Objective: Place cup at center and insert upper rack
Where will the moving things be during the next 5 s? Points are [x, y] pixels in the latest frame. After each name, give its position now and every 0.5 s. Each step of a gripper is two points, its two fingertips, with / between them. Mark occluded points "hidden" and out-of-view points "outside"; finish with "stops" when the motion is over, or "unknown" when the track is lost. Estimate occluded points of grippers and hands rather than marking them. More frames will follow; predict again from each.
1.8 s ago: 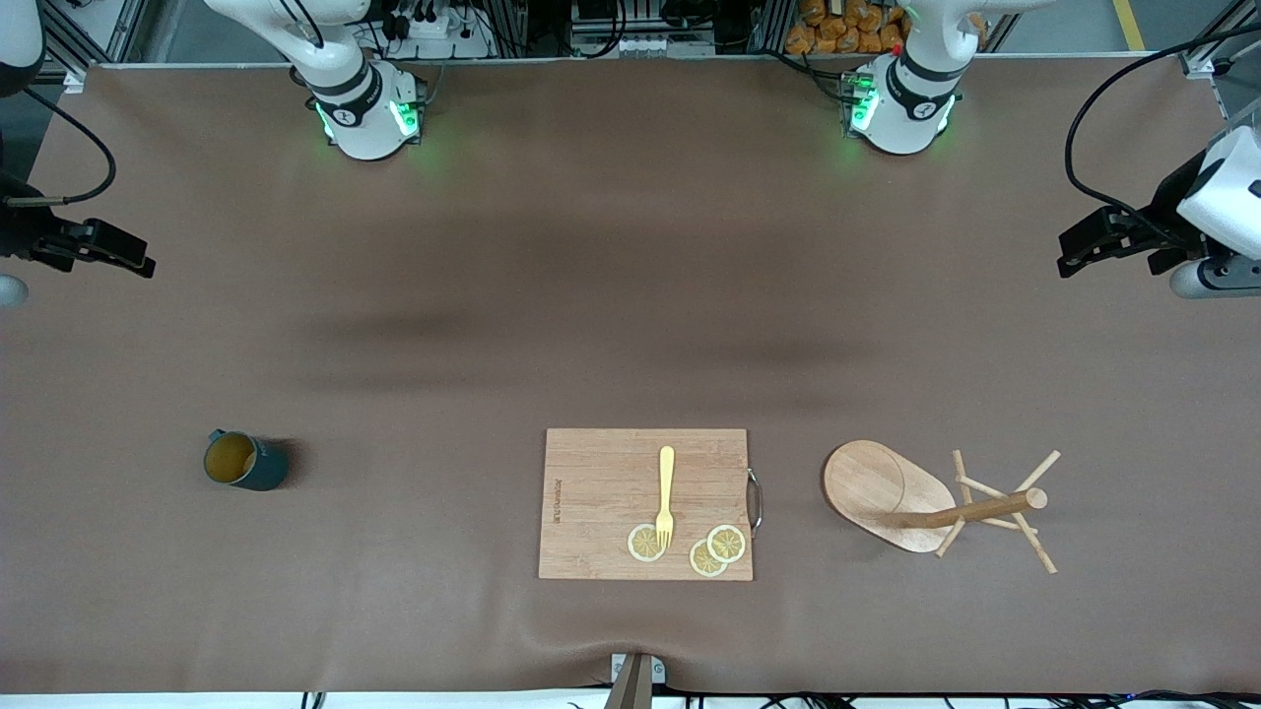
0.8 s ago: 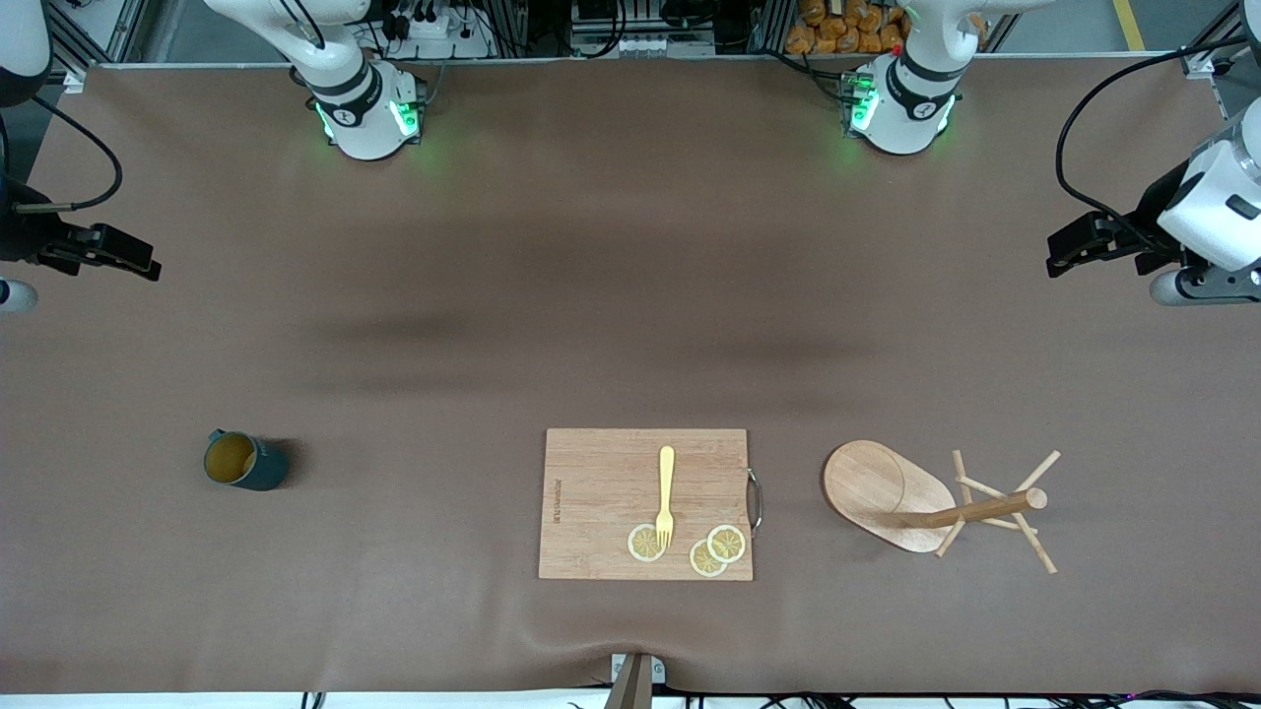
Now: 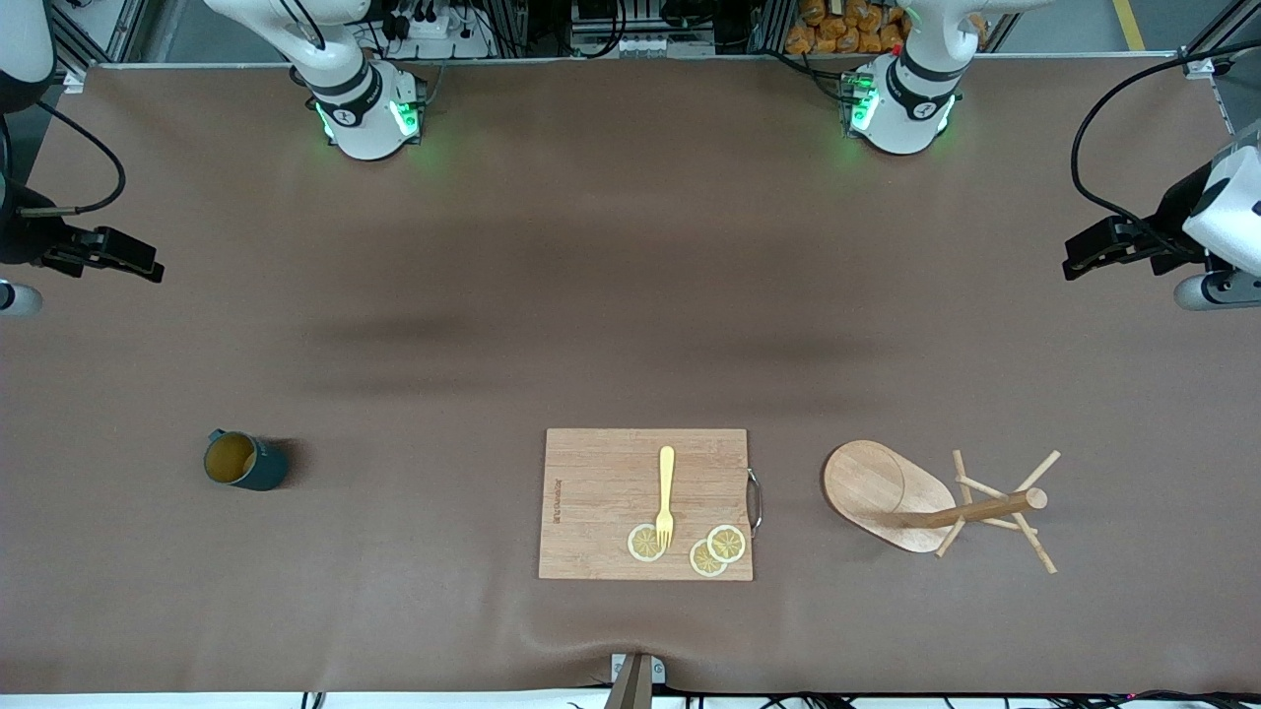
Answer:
dark teal mug: [244, 461] [244, 461] [244, 461] [244, 461] [244, 461] [244, 461] [246, 462] [249, 464] [277, 474] [373, 460] [496, 406]
robot's right gripper: [84, 270]/[158, 274] [107, 310]/[179, 313] [165, 406]/[229, 407] [212, 441]/[270, 442] [231, 458]/[287, 458] [235, 460]/[291, 459] [243, 459]/[284, 454] [266, 458]/[268, 457] [286, 469]/[289, 468] [393, 453]/[395, 453] [501, 405]/[504, 404]

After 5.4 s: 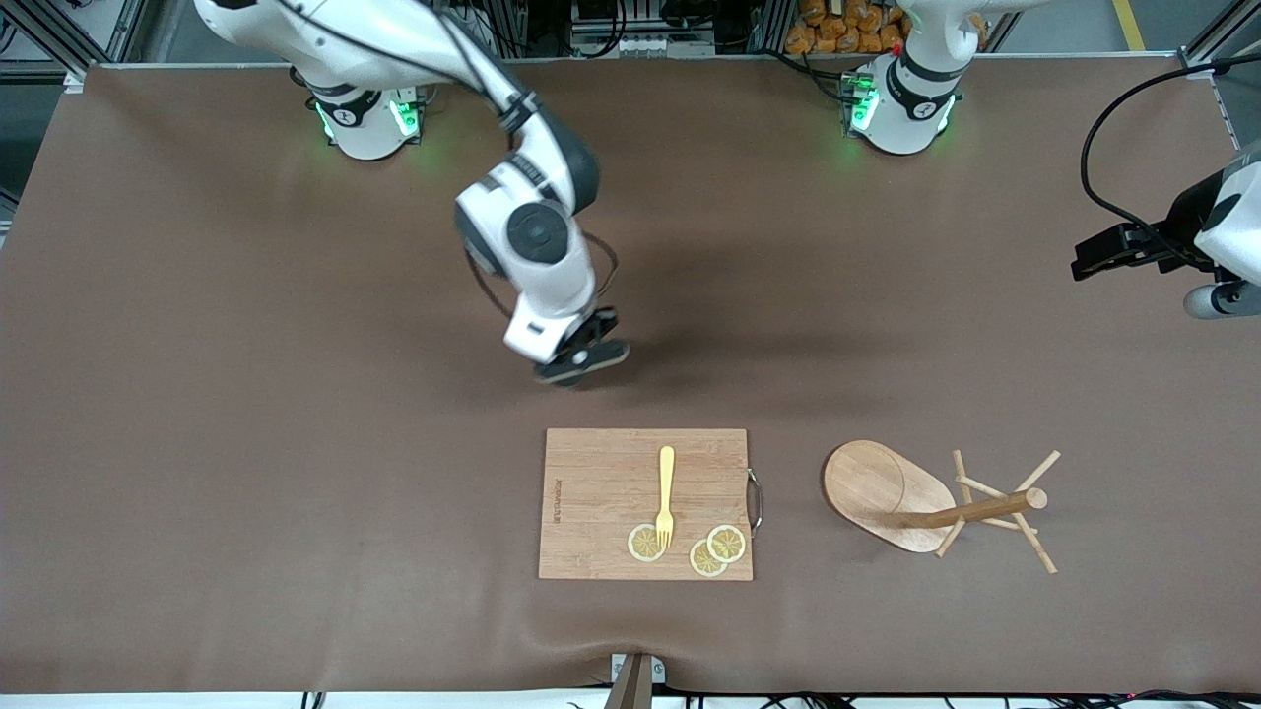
dark teal mug: [583, 356] [601, 336] [619, 315] [633, 298] stops
robot's left gripper: [1077, 274]/[1156, 266] [1077, 274]/[1155, 267] [1076, 274]/[1155, 267] [1074, 275]/[1153, 267] [1068, 278]/[1146, 271] [1065, 278]/[1143, 271] [1065, 278]/[1143, 271] [1040, 283]/[1111, 272] [968, 301]/[1032, 279] [875, 299]/[928, 258] [733, 281]/[778, 231]
robot's right gripper: [581, 344]/[584, 344] [637, 287]/[639, 286] [647, 276]/[649, 274] [652, 278]/[654, 277] [648, 281]/[662, 271] [654, 284]/[690, 259] [572, 303]/[630, 277] [351, 319]/[423, 311] [141, 333]/[213, 335] [62, 343]/[138, 345] [39, 353]/[121, 354]

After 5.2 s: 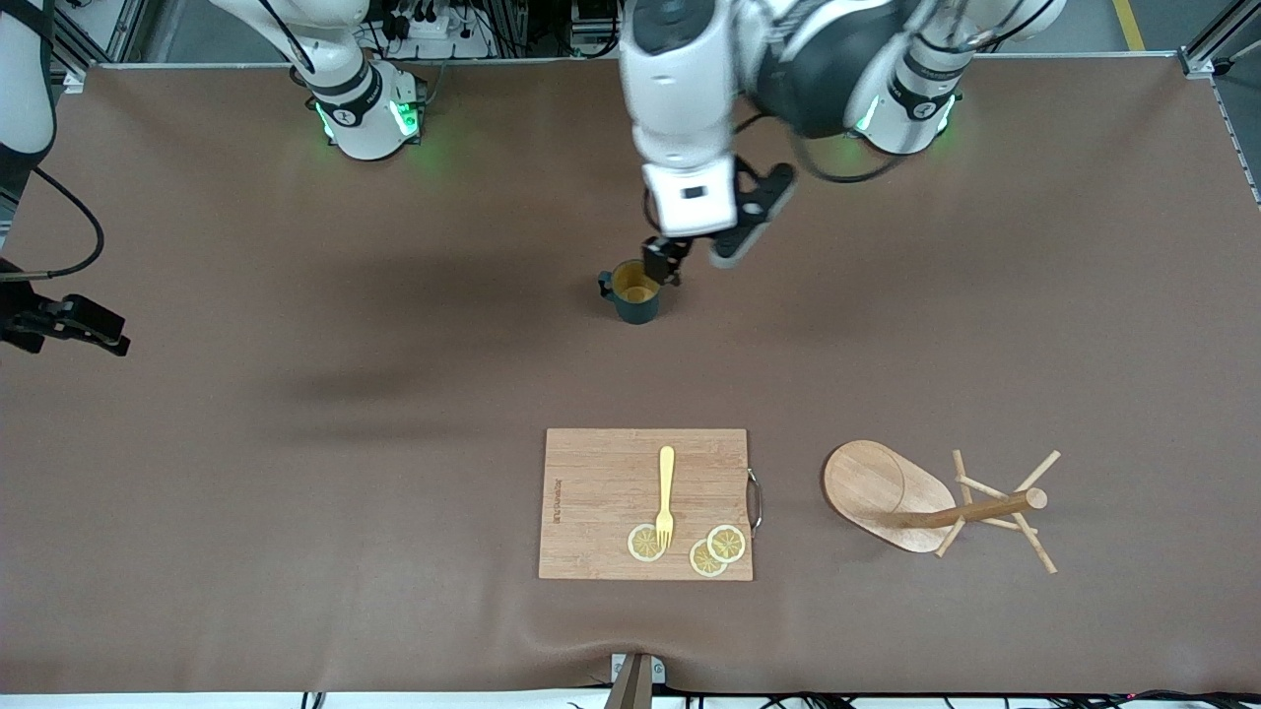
robot's left gripper: [674, 278]/[716, 228] [613, 267]/[654, 222] [559, 267]/[603, 234] [555, 281]/[597, 250] [576, 294]/[611, 259] [589, 294]/[622, 257] [596, 297]/[623, 266] [599, 295]/[620, 270] [607, 290]/[617, 278] [606, 287]/[613, 279] [575, 267]/[583, 259]
robot's right gripper: [43, 347]/[122, 349] [87, 327]/[157, 331] [90, 323]/[159, 327] [95, 323]/[164, 327] [95, 323]/[165, 327] [91, 304]/[161, 308] stops

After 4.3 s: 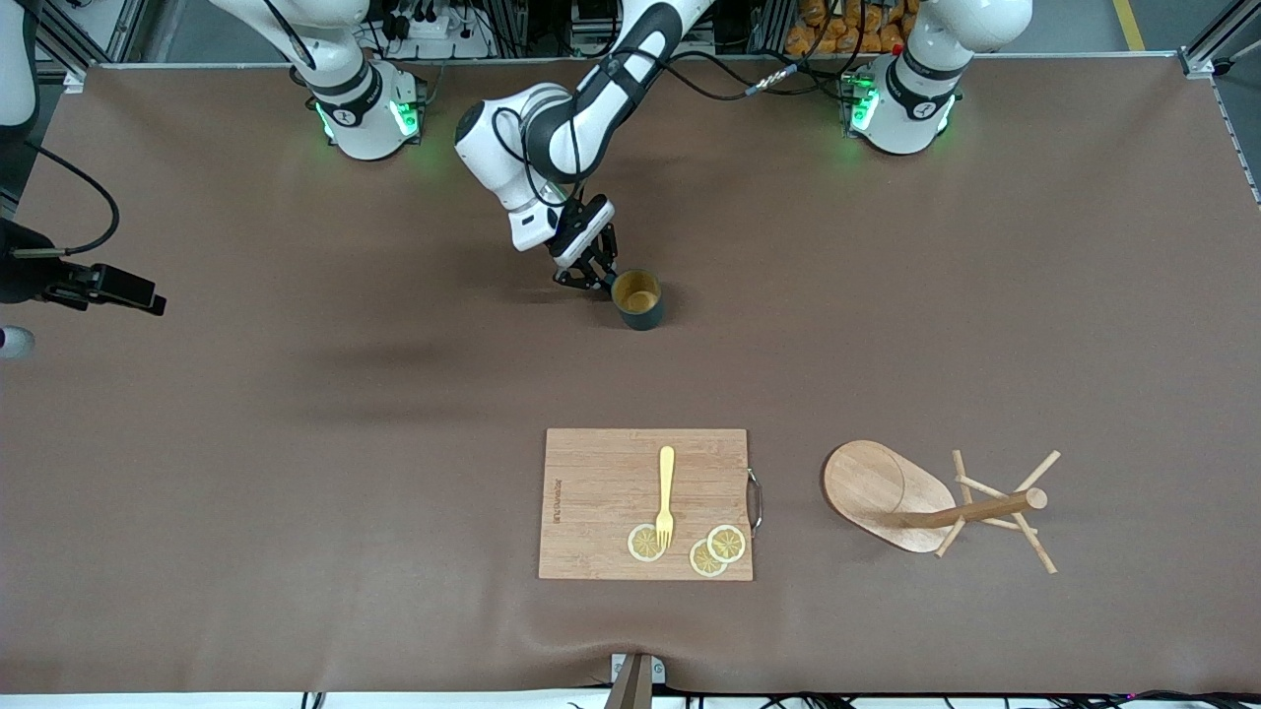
dark teal mug: [634, 299] [633, 308] [632, 316] [631, 324] [714, 362] [804, 403] [885, 436] [918, 456] [929, 464] [941, 466] [950, 465]
robot's left gripper: [608, 288]/[615, 280] [587, 275]/[594, 267] [571, 269]/[580, 260] [593, 301]/[602, 290] [668, 333]/[676, 320] [809, 381]/[810, 366] [926, 422]/[922, 408] [953, 445]/[946, 432] [969, 449]/[961, 437] [975, 452]/[968, 441] [989, 447]/[981, 436]
robot's right gripper: [90, 303]/[160, 307] [90, 303]/[160, 307] [79, 303]/[151, 307] [70, 303]/[144, 308] [66, 306]/[141, 311] stops

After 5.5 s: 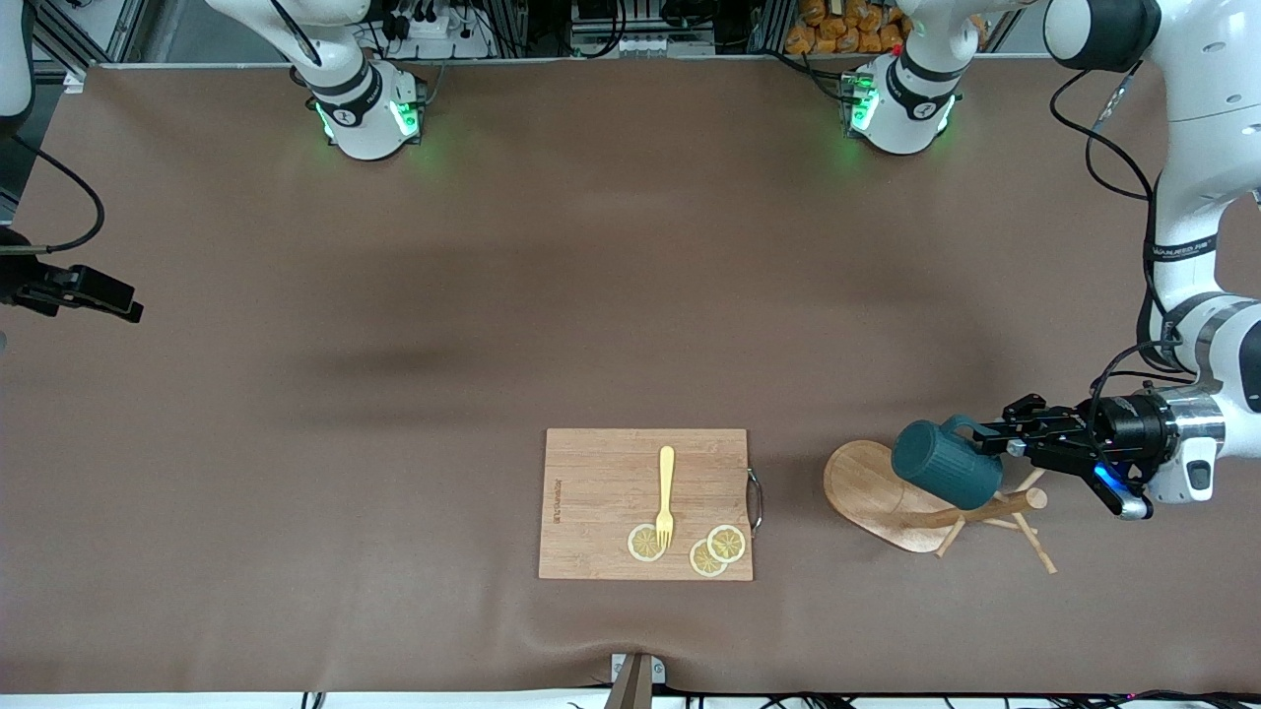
dark teal mug: [948, 463] [953, 464] [958, 464] [962, 465] [960, 478] stops
robot's left gripper: [984, 445]/[976, 435] [988, 446]/[981, 436] [999, 448]/[991, 438] [997, 446]/[990, 437] [1001, 448]/[989, 434] [1024, 460]/[989, 420] [1027, 447]/[1005, 410] [1027, 409]/[1052, 387] [1035, 367]/[1103, 357] [1063, 298]/[1149, 292] [1017, 281]/[1096, 278]

